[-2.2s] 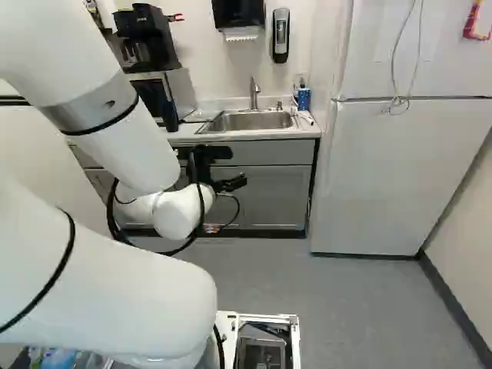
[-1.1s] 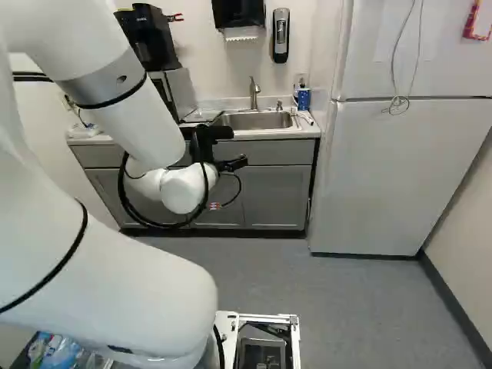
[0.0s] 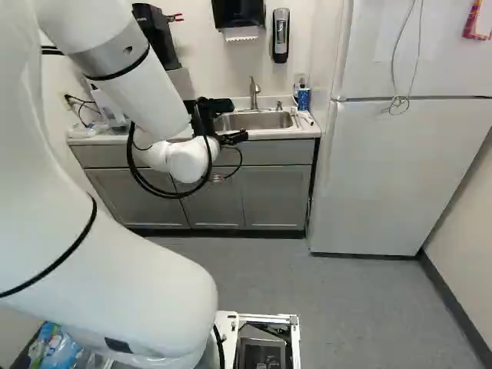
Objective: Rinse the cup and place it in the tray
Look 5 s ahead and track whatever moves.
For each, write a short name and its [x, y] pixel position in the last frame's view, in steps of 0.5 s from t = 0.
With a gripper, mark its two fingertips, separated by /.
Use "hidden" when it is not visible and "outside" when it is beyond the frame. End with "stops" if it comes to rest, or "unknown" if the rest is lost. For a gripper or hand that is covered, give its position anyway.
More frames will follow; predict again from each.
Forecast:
black robot gripper: [247, 135]/[206, 135] [247, 128]/[206, 128] [247, 123]/[206, 123] [247, 118]/[206, 118] [247, 113]/[206, 112] [247, 108]/[205, 107] [247, 100]/[205, 100] [246, 93]/[204, 92] [246, 85]/[204, 84] [245, 78]/[203, 78] [245, 78]/[203, 78]

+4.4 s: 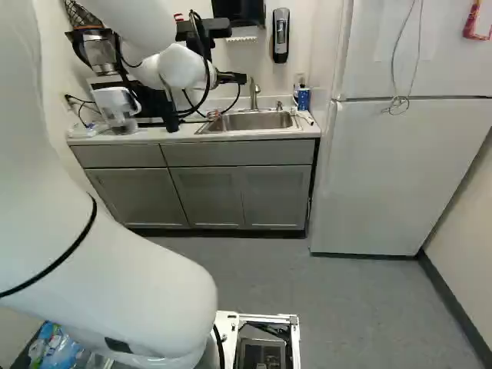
metal faucet handle: [252, 81] [252, 81] [251, 81] [249, 81] [246, 81] [244, 82] [251, 83] [260, 83] [270, 83] [279, 84] [278, 85]

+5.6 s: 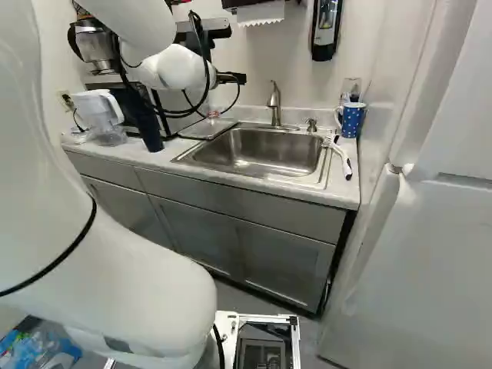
black robot gripper: [245, 78]/[203, 78] [245, 78]/[203, 78] [245, 78]/[203, 78] [246, 79]/[204, 78] [249, 82]/[208, 80] [252, 84]/[211, 82] [257, 86]/[218, 83] [263, 85]/[225, 83] [267, 84]/[230, 82] [270, 84]/[234, 81] [271, 84]/[236, 82]

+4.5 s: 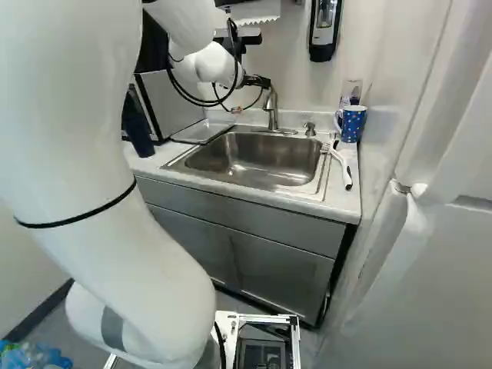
black robot gripper: [270, 84]/[234, 81] [271, 84]/[236, 82] [273, 85]/[238, 82] [274, 81]/[240, 79] [274, 76]/[242, 75] [273, 75]/[240, 73] [267, 75]/[233, 73] [259, 80]/[223, 78] [251, 88]/[214, 85] [249, 101]/[210, 98] [248, 113]/[207, 110]

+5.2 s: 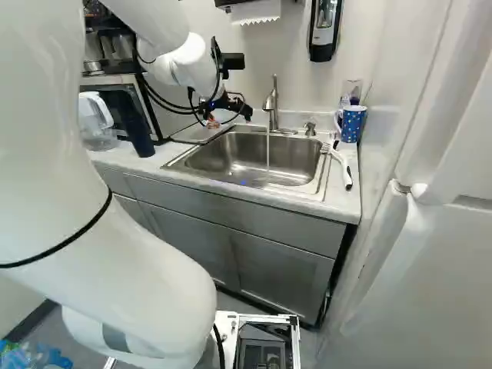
black robot gripper: [248, 118]/[207, 115] [253, 131]/[210, 127] [261, 133]/[217, 128] [268, 135]/[225, 129] [274, 136]/[231, 131] [275, 137]/[231, 132] [268, 137]/[223, 132] [260, 137]/[216, 133] [250, 137]/[206, 133] [237, 136]/[194, 133] [224, 135]/[181, 134]

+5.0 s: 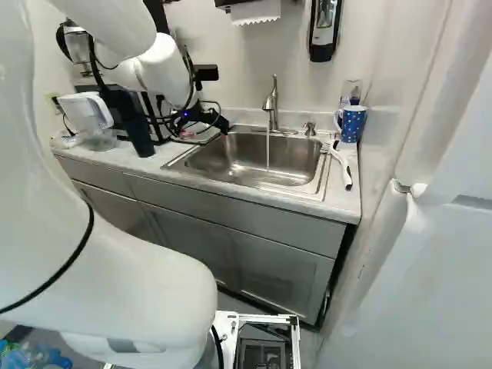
black robot gripper: [224, 135]/[181, 134] [211, 137]/[168, 137] [197, 139]/[153, 140] [184, 140]/[140, 142] [176, 140]/[131, 143] [167, 140]/[122, 143] [160, 140]/[116, 144] [158, 140]/[118, 144] [156, 140]/[121, 145] stops

